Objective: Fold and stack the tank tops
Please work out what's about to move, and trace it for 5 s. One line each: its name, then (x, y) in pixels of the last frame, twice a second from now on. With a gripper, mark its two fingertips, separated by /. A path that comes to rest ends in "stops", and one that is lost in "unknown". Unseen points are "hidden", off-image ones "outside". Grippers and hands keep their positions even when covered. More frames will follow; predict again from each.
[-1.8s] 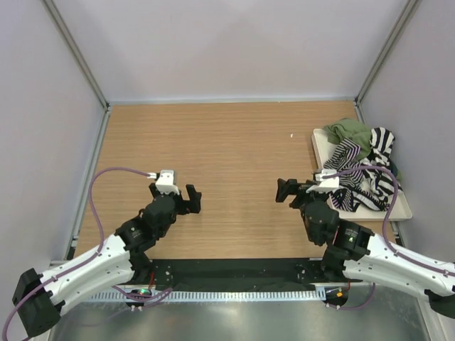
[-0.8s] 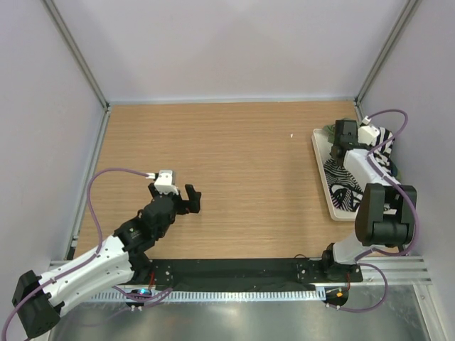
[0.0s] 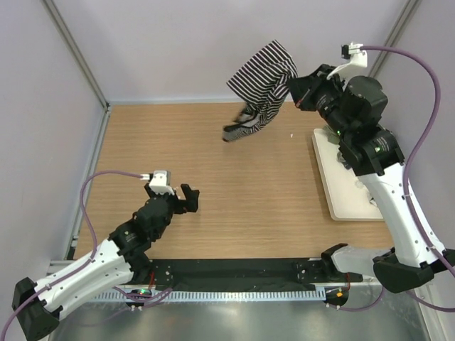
thin-striped black and white tank top: (262, 87) (243, 135) (231, 164) (231, 164) (239, 164) (243, 164) (245, 164) (245, 165) (242, 168) (237, 170) (225, 174)
robot's left gripper: (174, 189)/(198, 189) (171, 189)/(196, 189) (175, 187)/(198, 185) (180, 181)/(201, 178) (186, 180)/(204, 179) (209, 166)/(224, 166) (224, 164)/(237, 163) (233, 163)/(242, 163) (241, 164)/(242, 164) (199, 158)/(199, 158) (194, 169)/(194, 169)
robot's right gripper: (289, 81)/(290, 81) (272, 153)/(288, 155) (247, 156)/(261, 155) (232, 149)/(246, 146) (253, 148)/(253, 148) (277, 142)/(278, 142) (305, 151)/(305, 151) (306, 150)/(307, 150) (307, 151)/(307, 151) (297, 152)/(298, 152) (290, 166)/(299, 171)

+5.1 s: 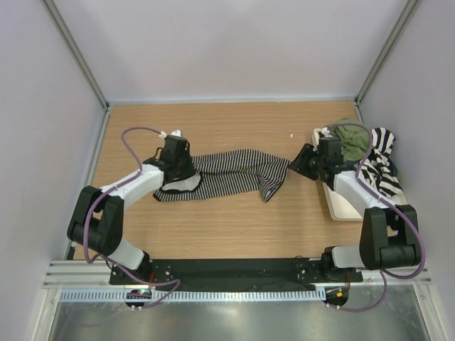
thin-striped black and white tank top: (224, 175) (224, 175) (224, 175) (222, 171) (217, 149) (221, 149) (233, 200) (239, 193) (237, 181) stops
robot's left gripper: (193, 170)/(194, 170) (194, 168)/(194, 168) (194, 166)/(194, 166) (193, 165)/(193, 165) (181, 115)/(181, 115) (142, 134)/(143, 134) (167, 137)/(167, 137) (197, 151)/(198, 151) (188, 128)/(205, 122) (201, 166)/(212, 167) (200, 177)/(209, 178)
robot's right gripper: (289, 167)/(298, 171) (279, 180)/(287, 184) (277, 180)/(281, 181) (280, 172)/(281, 172) (281, 110)/(282, 110) (303, 129)/(304, 129) (296, 131)/(297, 131) (284, 141)/(284, 141) (284, 121)/(295, 127) (286, 161)/(297, 167) (283, 185)/(294, 189)

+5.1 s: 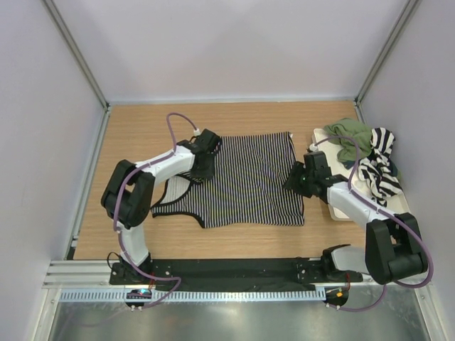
robot's left gripper: (200, 177)/(208, 178) (197, 178)/(198, 178) (171, 140)/(171, 140) (153, 144)/(168, 139) (150, 155)/(166, 148) (165, 184)/(184, 174) (178, 198)/(196, 191) (190, 210)/(202, 206) (193, 218)/(202, 215) (200, 219)/(200, 219) (203, 210)/(203, 210)
robot's right gripper: (284, 186)/(295, 190) (292, 193)/(298, 196) (295, 195)/(301, 198) (295, 198)/(302, 202) (293, 203)/(301, 207) (287, 213)/(295, 216) (293, 227)/(296, 228) (295, 227)/(295, 227) (295, 231)/(296, 231) (296, 230)/(296, 230) (292, 206)/(292, 207)

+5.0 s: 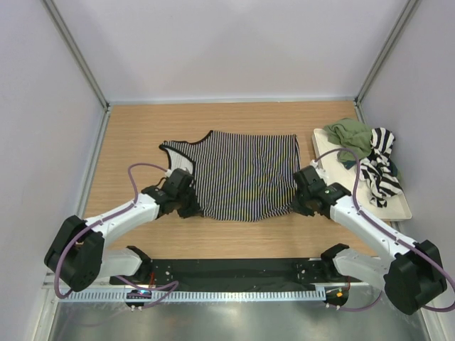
thin-striped black and white tank top: (232, 176) (232, 170) (232, 167) (232, 166) (232, 165) (232, 164) (232, 164) (232, 164) (230, 162) stops
robot's left gripper: (202, 213)/(202, 213) (201, 193)/(201, 193) (203, 183)/(203, 183) (203, 175)/(203, 175) (204, 172)/(204, 172) (205, 173)/(206, 172) (194, 166)/(206, 161) (210, 173)/(212, 172) (208, 167)/(210, 167) (195, 158)/(206, 154) (193, 125)/(206, 121)
robot's right gripper: (293, 209)/(293, 210) (296, 191)/(297, 191) (296, 179)/(297, 179) (297, 174)/(298, 174) (298, 172)/(298, 172) (298, 171)/(300, 172) (298, 163)/(310, 170) (291, 172)/(291, 172) (293, 166)/(294, 166) (292, 159)/(300, 162) (289, 131)/(299, 135)

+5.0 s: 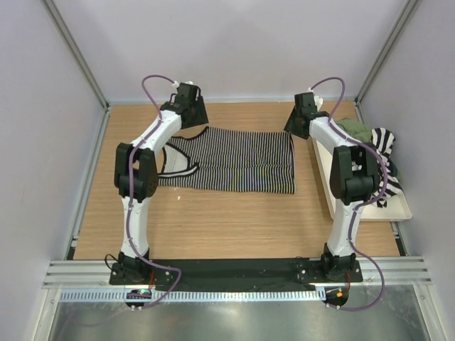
thin-striped black and white tank top: (227, 161) (227, 161) (227, 161) (227, 161) (226, 161) (226, 164) (226, 169) (226, 171) (226, 175) (225, 179) (225, 179)
robot's left gripper: (193, 125)/(206, 121) (194, 128)/(206, 125) (198, 129)/(210, 126) (206, 127)/(209, 126) (206, 128)/(206, 128) (204, 128)/(204, 128) (203, 146)/(204, 146) (201, 153)/(201, 153) (200, 160)/(201, 160) (200, 177)/(200, 177) (194, 175)/(201, 173)
robot's right gripper: (289, 131)/(299, 135) (285, 130)/(293, 133) (286, 131)/(291, 133) (288, 132)/(289, 132) (289, 133)/(290, 133) (292, 135)/(292, 135) (294, 146)/(294, 147) (294, 157)/(295, 157) (296, 167)/(296, 167) (294, 182)/(299, 185) (289, 168)/(296, 171)

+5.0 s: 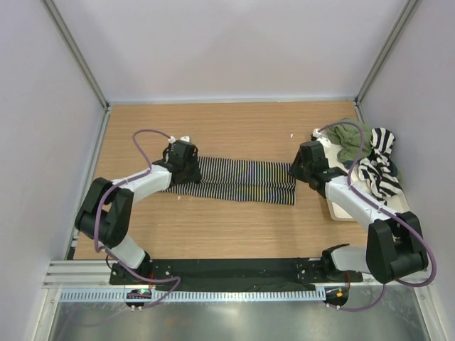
robot's left gripper: (195, 177)/(200, 176) (180, 163)/(190, 159) (172, 140)/(180, 138) (174, 141)/(180, 141) (174, 148)/(179, 148) (162, 158)/(162, 158) (159, 152)/(159, 151) (152, 173)/(153, 172) (140, 167)/(145, 161) (148, 174)/(156, 165) (158, 156)/(158, 155)
robot's right gripper: (291, 169)/(298, 172) (286, 181)/(286, 181) (285, 181)/(285, 181) (284, 180)/(284, 181) (284, 181)/(284, 181) (284, 180)/(284, 180) (283, 178)/(283, 178) (282, 178)/(282, 178) (282, 178)/(282, 178) (285, 178)/(288, 179) (281, 163)/(287, 164)

